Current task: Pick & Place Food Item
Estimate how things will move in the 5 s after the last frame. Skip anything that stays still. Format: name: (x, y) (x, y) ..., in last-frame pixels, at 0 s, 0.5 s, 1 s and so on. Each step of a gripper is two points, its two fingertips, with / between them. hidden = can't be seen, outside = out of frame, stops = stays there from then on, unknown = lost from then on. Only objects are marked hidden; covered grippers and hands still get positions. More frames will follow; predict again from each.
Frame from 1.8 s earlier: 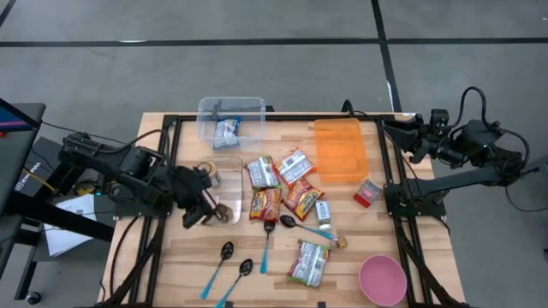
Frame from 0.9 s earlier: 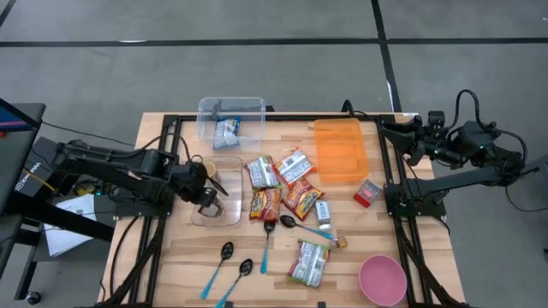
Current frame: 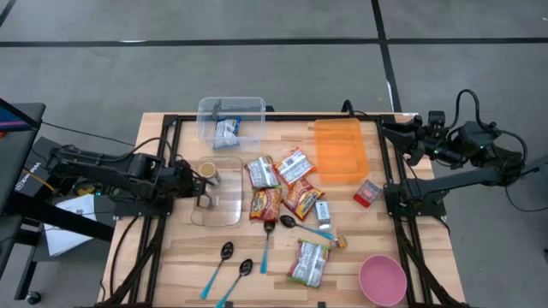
brown spice jar: (204, 200) (204, 194) (203, 188) (203, 183) (203, 181) (203, 181) (204, 181) stops
robot's left gripper: (199, 194)/(199, 194) (198, 188)/(198, 188) (196, 181)/(196, 181) (197, 172)/(197, 172) (197, 166)/(197, 166) (200, 169)/(200, 169) (202, 169)/(202, 169) (199, 167)/(199, 167) (201, 165)/(201, 165) stops

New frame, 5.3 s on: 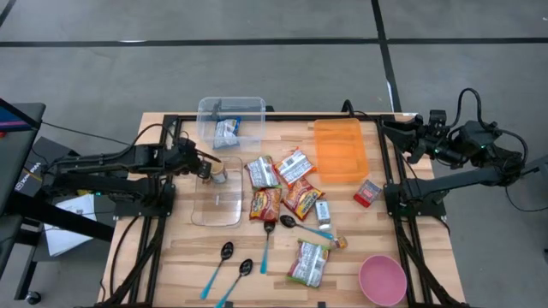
robot's left gripper: (203, 162)/(203, 162) (202, 164)/(202, 164) (201, 161)/(201, 161) (203, 163)/(203, 163) (205, 161)/(205, 161) (202, 161)/(205, 163) (196, 156)/(205, 159) (213, 148)/(216, 155) (222, 134)/(225, 145) (220, 127)/(224, 138) (215, 119)/(221, 129)
robot's right gripper: (382, 128)/(383, 123) (382, 128)/(383, 122) (382, 128)/(383, 122) (382, 128)/(383, 123) (382, 128)/(383, 123) (382, 128)/(383, 123) (382, 128)/(383, 123) (382, 128)/(383, 122) (381, 128)/(382, 124) (375, 141)/(375, 136) (351, 189)/(350, 184)

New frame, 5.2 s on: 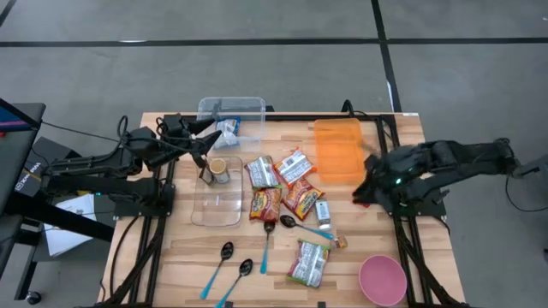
small amber spice bottle: (338, 242) (338, 242) (338, 242) hidden hidden hidden hidden (325, 151) (318, 151) (313, 154) (311, 155)
robot's left gripper: (216, 120)/(222, 130) (216, 119)/(222, 130) (219, 122)/(225, 133) (220, 124)/(226, 136) (221, 126)/(226, 138) (221, 126)/(226, 138) (221, 126)/(226, 138) (225, 126)/(230, 138) (236, 126)/(240, 139) (238, 128)/(243, 140) (279, 128)/(283, 144)
robot's right gripper: (353, 204)/(352, 197) (353, 235)/(353, 222) (349, 244)/(346, 226) (342, 253)/(338, 236) (344, 251)/(341, 234) (343, 248)/(341, 238) (342, 237)/(343, 226) (330, 174)/(333, 165) (318, 160)/(322, 150) (314, 162)/(317, 152) (312, 161)/(315, 151)

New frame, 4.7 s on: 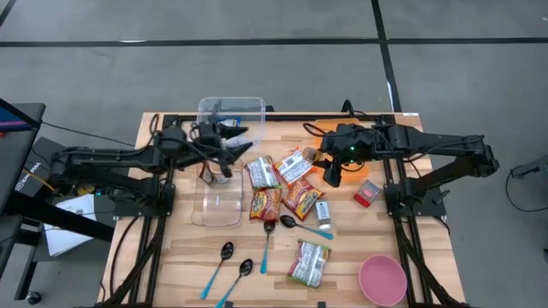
small amber spice bottle: (312, 155) (311, 154) (310, 156) (309, 157) (309, 157) (306, 160) (285, 167) (261, 169) hidden hidden hidden
robot's left gripper: (250, 129)/(254, 143) (297, 137)/(300, 156) (307, 146)/(308, 165) (308, 150)/(310, 168) (308, 154)/(309, 164) (308, 155)/(309, 165) (288, 160)/(289, 170) (249, 172)/(249, 182) (227, 181)/(228, 191) (223, 195)/(226, 204) (223, 192)/(229, 199)
robot's right gripper: (314, 162)/(317, 152) (312, 161)/(315, 151) (311, 164)/(315, 154) (311, 165)/(314, 155) (311, 165)/(314, 155) (307, 166)/(311, 151) (316, 161)/(321, 145) (326, 159)/(331, 144) stops

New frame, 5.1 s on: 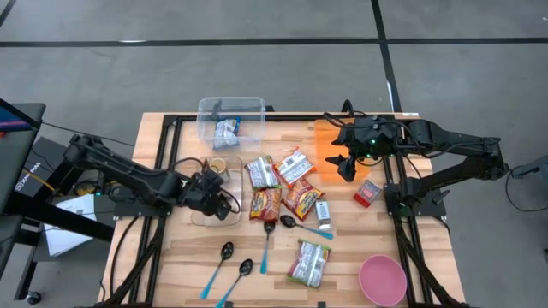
robot's left gripper: (223, 191)/(229, 197) (229, 191)/(236, 197) (229, 184)/(236, 189) (228, 177)/(239, 184) (233, 182)/(239, 187) (230, 205)/(230, 205) (234, 203)/(234, 203) (236, 199)/(236, 199) (236, 190)/(236, 190) (235, 183)/(235, 183) (210, 151)/(210, 151)

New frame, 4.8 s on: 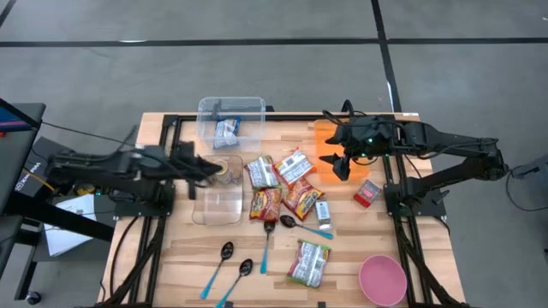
robot's left gripper: (223, 167)/(223, 167) (210, 145)/(211, 149) (213, 145)/(215, 151) (214, 145)/(215, 151) (214, 145)/(215, 151) (214, 145)/(216, 151) (216, 144)/(218, 150) (222, 144)/(224, 150) stops
robot's right gripper: (320, 157)/(325, 143) (320, 155)/(326, 140) (320, 155)/(326, 140) (332, 161)/(339, 148) (331, 193)/(340, 184) (327, 213)/(337, 209) (321, 219)/(316, 203) (334, 213)/(320, 206) (325, 214)/(311, 209) (313, 210)/(299, 204) (326, 217)/(311, 213)

